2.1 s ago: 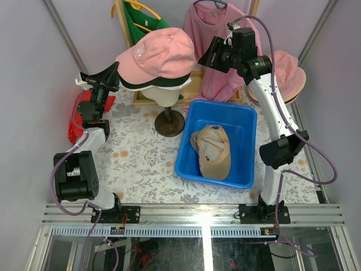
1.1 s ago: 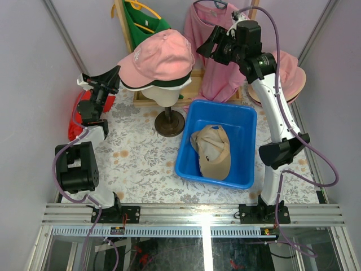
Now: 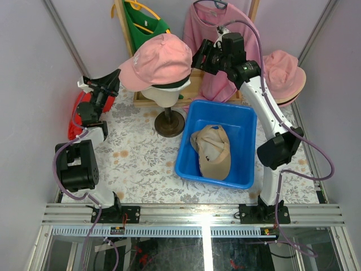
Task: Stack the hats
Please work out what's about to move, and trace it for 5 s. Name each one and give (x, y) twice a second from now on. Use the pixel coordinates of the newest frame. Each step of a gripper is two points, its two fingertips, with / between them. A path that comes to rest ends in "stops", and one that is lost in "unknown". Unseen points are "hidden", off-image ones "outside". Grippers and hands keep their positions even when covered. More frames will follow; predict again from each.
tan SPORT cap: (212, 152) (212, 152) (212, 152) (212, 152) (212, 152) (212, 152) (212, 152) (212, 152) (212, 152) (208, 146) (215, 133)
robot's left gripper: (118, 68)/(118, 68) (119, 69)/(119, 69) (119, 69)/(119, 69) (117, 67)/(112, 64) (117, 66)/(110, 63) (113, 66)/(105, 63) (104, 71)/(96, 68) (106, 84)/(98, 80) (118, 106)/(112, 100) (130, 120)/(126, 113) (133, 118)/(131, 111)
robot's right gripper: (187, 63)/(198, 67) (188, 65)/(199, 68) (188, 64)/(199, 67) (189, 60)/(201, 63) (193, 60)/(206, 65) (194, 58)/(207, 63) (209, 53)/(224, 59) (203, 112)/(219, 112) (196, 146)/(213, 144) (201, 153)/(202, 153) (216, 133)/(216, 133)

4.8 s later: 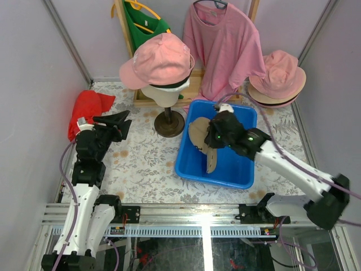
tan SPORT cap: (205, 141) (231, 114) (237, 70) (207, 34) (199, 22) (195, 24) (187, 26) (151, 15) (166, 28) (170, 36) (169, 38)
robot's left gripper: (133, 119)/(131, 111) (130, 116)/(128, 109) (123, 100)/(118, 92) (129, 77)/(119, 67) (172, 74)/(163, 61) (176, 56)/(166, 45) (168, 45)/(168, 45) (127, 28)/(127, 28) (133, 39)/(133, 39) (138, 51)/(138, 51) (138, 54)/(138, 54)
robot's right gripper: (206, 140)/(207, 140) (235, 121)/(236, 121) (238, 71)/(239, 72) (207, 37)/(207, 37) (197, 21)/(197, 21) (194, 29)/(194, 30) (193, 34)/(193, 34) (229, 33)/(234, 36) (227, 33)/(228, 42) (227, 24)/(216, 35) (211, 23)/(195, 35)

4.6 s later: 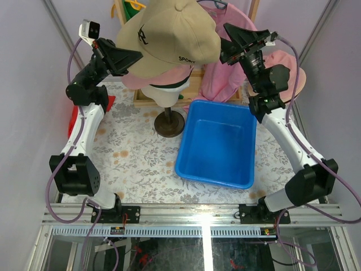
tan SPORT cap: (170, 36) (169, 38) (168, 39) (165, 41) (157, 41) (152, 48) (154, 56) (156, 52) (158, 54) (159, 59) (159, 62)
robot's left gripper: (138, 51)/(138, 51) (138, 54)/(138, 54) (138, 55)/(138, 55) (134, 58)/(134, 58) (126, 55)/(126, 55) (114, 49)/(111, 48) (110, 48)/(110, 48) (115, 43)/(115, 43) (119, 49)/(119, 49) (121, 56)/(121, 56) (123, 60)/(123, 60)
robot's right gripper: (225, 24)/(214, 35) (210, 22)/(194, 35) (210, 20)/(193, 30) (202, 25)/(200, 26) (193, 31)/(192, 32) (194, 32)/(194, 33) (190, 37)/(190, 38) (189, 35)/(189, 36) (191, 40)/(190, 40) (190, 44)/(190, 45) (190, 52)/(190, 52)

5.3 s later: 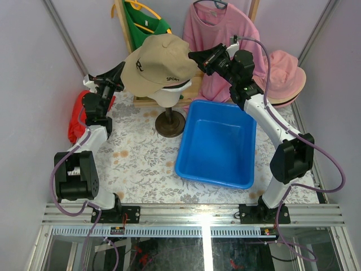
tan SPORT cap: (160, 64) (159, 63) (159, 62) (159, 62) (159, 62) (160, 60) (159, 57) (159, 57) (159, 59) (159, 58) (161, 55)
robot's left gripper: (123, 61)/(123, 61) (121, 60)/(119, 58) (119, 61)/(115, 58) (119, 69)/(114, 65) (121, 74)/(115, 70) (124, 69)/(121, 66) (123, 61)/(123, 61) (119, 56)/(119, 56) (120, 62)/(120, 62) (122, 62)/(122, 62) (123, 58)/(123, 58)
robot's right gripper: (190, 54)/(190, 55) (190, 54)/(190, 55) (191, 54)/(191, 55) (191, 54)/(191, 55) (191, 54)/(192, 55) (191, 54)/(191, 54) (192, 54)/(192, 54) (193, 53)/(194, 54) (195, 54)/(196, 55) (195, 56)/(197, 58) (194, 47)/(200, 52)

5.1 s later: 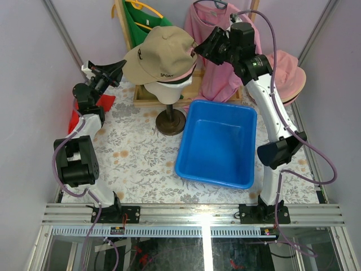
pink baseball cap: (161, 58) (161, 58) (161, 58) (162, 59) (162, 60) (163, 61) (164, 62) (163, 65) stops
tan SPORT cap: (161, 55) (161, 55) (161, 57) (161, 57) (162, 58) (163, 60) (164, 63) (163, 68) stops
dark green cap: (162, 66) (162, 66) (162, 66) (162, 67) (163, 67) (164, 68) (166, 69) (164, 71) stops
white cap: (162, 69) (162, 69) (162, 70) (163, 70) (163, 71) (165, 71) (166, 71) (165, 74) stops
mannequin head stand: (169, 92) (169, 92) (169, 92) (169, 93) (169, 93) (171, 93) (173, 93) (171, 96) stops
robot's left gripper: (124, 59)/(124, 59) (126, 59)/(126, 59) (127, 62)/(127, 62) (127, 66)/(127, 66) (128, 66)/(128, 66) (130, 62)/(130, 62) (133, 78)/(133, 78) (136, 85)/(136, 85) (139, 93)/(139, 92) (141, 102)/(137, 99) (139, 103)/(136, 99)
robot's right gripper: (195, 49)/(202, 53) (192, 55)/(201, 58) (193, 58)/(202, 61) (193, 60)/(202, 63) (194, 64)/(203, 67) (197, 63)/(206, 65) (193, 55)/(202, 57) (189, 54)/(199, 57) (193, 53)/(205, 57) (195, 49)/(207, 56) (197, 48)/(209, 56)

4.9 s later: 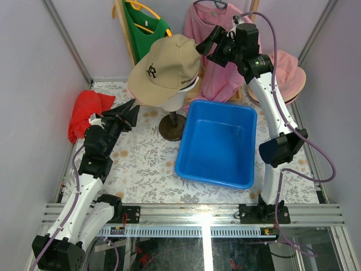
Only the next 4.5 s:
robot's left gripper: (140, 104)/(137, 100) (134, 97)/(130, 92) (134, 99)/(129, 93) (133, 93)/(129, 87) (132, 65)/(129, 58) (158, 49)/(162, 45) (168, 50)/(177, 50) (164, 51)/(182, 55) (170, 49)/(176, 51) (173, 46)/(175, 47)
robot's right gripper: (196, 48)/(208, 56) (205, 43)/(217, 51) (210, 44)/(222, 53) (209, 42)/(221, 51) (205, 32)/(217, 40) (202, 44)/(218, 48) (210, 44)/(227, 49) (211, 43)/(228, 48) (208, 47)/(225, 52) (211, 44)/(228, 49)

